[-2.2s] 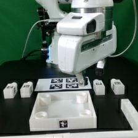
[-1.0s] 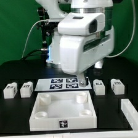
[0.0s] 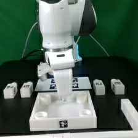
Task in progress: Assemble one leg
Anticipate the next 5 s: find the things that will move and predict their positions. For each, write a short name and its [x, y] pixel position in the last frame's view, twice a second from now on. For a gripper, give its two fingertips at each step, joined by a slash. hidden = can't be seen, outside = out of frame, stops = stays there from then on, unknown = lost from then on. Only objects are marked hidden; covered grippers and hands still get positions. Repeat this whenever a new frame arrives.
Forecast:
white square tabletop: [63, 111] [63, 111] [65, 110] [69, 111] [82, 114] [94, 117] [99, 118] stops
gripper: [64, 100]/[61, 91] [64, 99]/[62, 93] [63, 96]/[63, 95] [63, 96]/[63, 95] [70, 99]/[70, 98] [88, 104]/[88, 103] [93, 105]/[93, 104] [93, 107]/[91, 102] [94, 109]/[90, 100] [93, 109]/[90, 99] [98, 95]/[102, 86]

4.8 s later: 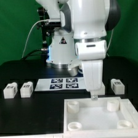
white table leg with tags: [118, 86] [118, 86] [118, 86] [118, 86] [118, 86] [118, 86] [118, 86] [118, 86] [119, 85] [119, 84] [117, 77]
gripper: [94, 100]/[93, 91] [100, 93]/[110, 85] [105, 85]/[124, 80] [111, 83]/[131, 80] [114, 83]/[135, 81] [112, 83]/[132, 82] [112, 86]/[131, 85] [113, 87]/[130, 86] [117, 87]/[126, 86] [117, 87]/[126, 86] [115, 72]/[125, 70]

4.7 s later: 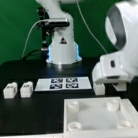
white table leg with tags: [119, 83] [115, 74] [112, 64] [113, 68] [117, 79] [124, 99] [125, 103] [126, 105] [127, 107] [126, 110] [125, 110]
gripper: [117, 84]/[126, 84] [114, 61]/[125, 60] [108, 59]/[119, 57] [107, 55]/[119, 54] [113, 69]/[125, 68] [116, 88]/[129, 86] [117, 92]/[129, 90] [119, 94]/[131, 92] [119, 99]/[131, 96] [117, 100]/[129, 98] [110, 102]/[135, 97]

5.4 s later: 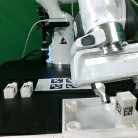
gripper: [110, 102]/[136, 97] [110, 98]/[136, 93] [112, 97]/outside [111, 99]/[137, 91] [105, 103]/[133, 95] [106, 109]/[133, 101] [115, 107]/[129, 102] [118, 106]/[132, 104] [120, 103]/[132, 107] [127, 103]/[131, 109] [129, 101]/[137, 112]

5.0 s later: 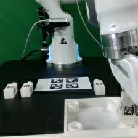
white table leg with tags: [128, 110] [128, 110] [128, 110] [125, 110] [123, 110] [124, 110] [125, 110] [125, 110] [126, 110] stops
gripper: [129, 101]/[137, 112] [120, 102]/outside [110, 107]/outside [118, 107]/[132, 106] [117, 106]/[128, 109] [125, 103]/[128, 109] [122, 101]/[135, 112] [115, 104]/outside [114, 107]/outside [119, 106]/[132, 109] [122, 105]/[126, 111]

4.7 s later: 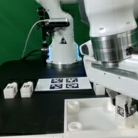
gripper: [119, 106]/[129, 110] [124, 105]/[127, 111] [122, 103]/[135, 115] [115, 105]/outside [111, 110]/outside [119, 108]/[133, 109] [118, 107]/[126, 111] [121, 105]/[125, 112] [117, 103]/[132, 114] [112, 105]/outside [110, 110]/outside

